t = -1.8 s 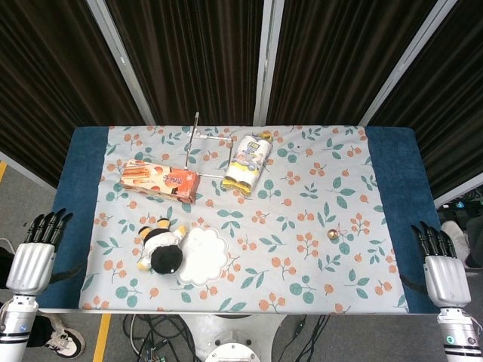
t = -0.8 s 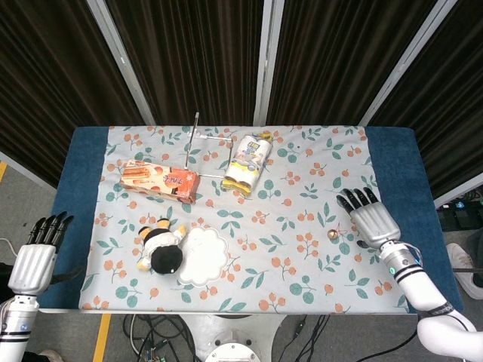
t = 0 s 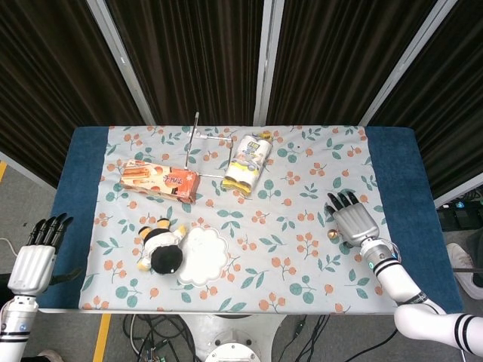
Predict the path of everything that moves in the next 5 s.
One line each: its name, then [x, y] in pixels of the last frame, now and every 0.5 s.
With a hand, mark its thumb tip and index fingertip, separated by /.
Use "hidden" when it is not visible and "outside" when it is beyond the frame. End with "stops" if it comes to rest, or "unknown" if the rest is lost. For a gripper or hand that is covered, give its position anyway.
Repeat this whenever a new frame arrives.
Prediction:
small golden bell with red string: [333, 235] [333, 235] [333, 235] [333, 235] [333, 235] [333, 235] [333, 235] [331, 223] [325, 211] [324, 213] [330, 204]
right robot hand: [343, 243]/[326, 206] [337, 238]/[325, 211] [336, 237]/[326, 219] [335, 236]/[329, 226] [335, 235]/[332, 229] [335, 235]/[333, 230] [336, 236]/[334, 231] [335, 225]/[334, 221] [331, 213]/[330, 209] [329, 215]/[328, 211] [336, 207]/[334, 203]

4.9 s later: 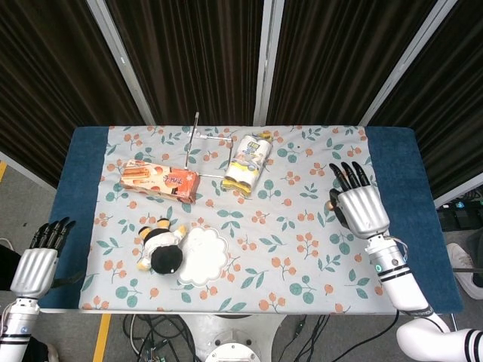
small golden bell with red string: [330, 205] [333, 200] [321, 225] [327, 222] [321, 228] [339, 203] [337, 210] [336, 227] [333, 235] stops
right robot hand: [335, 208]/[334, 204] [339, 204]/[337, 199] [328, 226]/[325, 222] [334, 223]/[331, 218] [327, 229]/[325, 225] [344, 206]/[343, 201] [343, 213]/[342, 209] [341, 228]/[339, 224] [336, 235]/[333, 230] [334, 237]/[331, 232] [335, 239]/[326, 219]

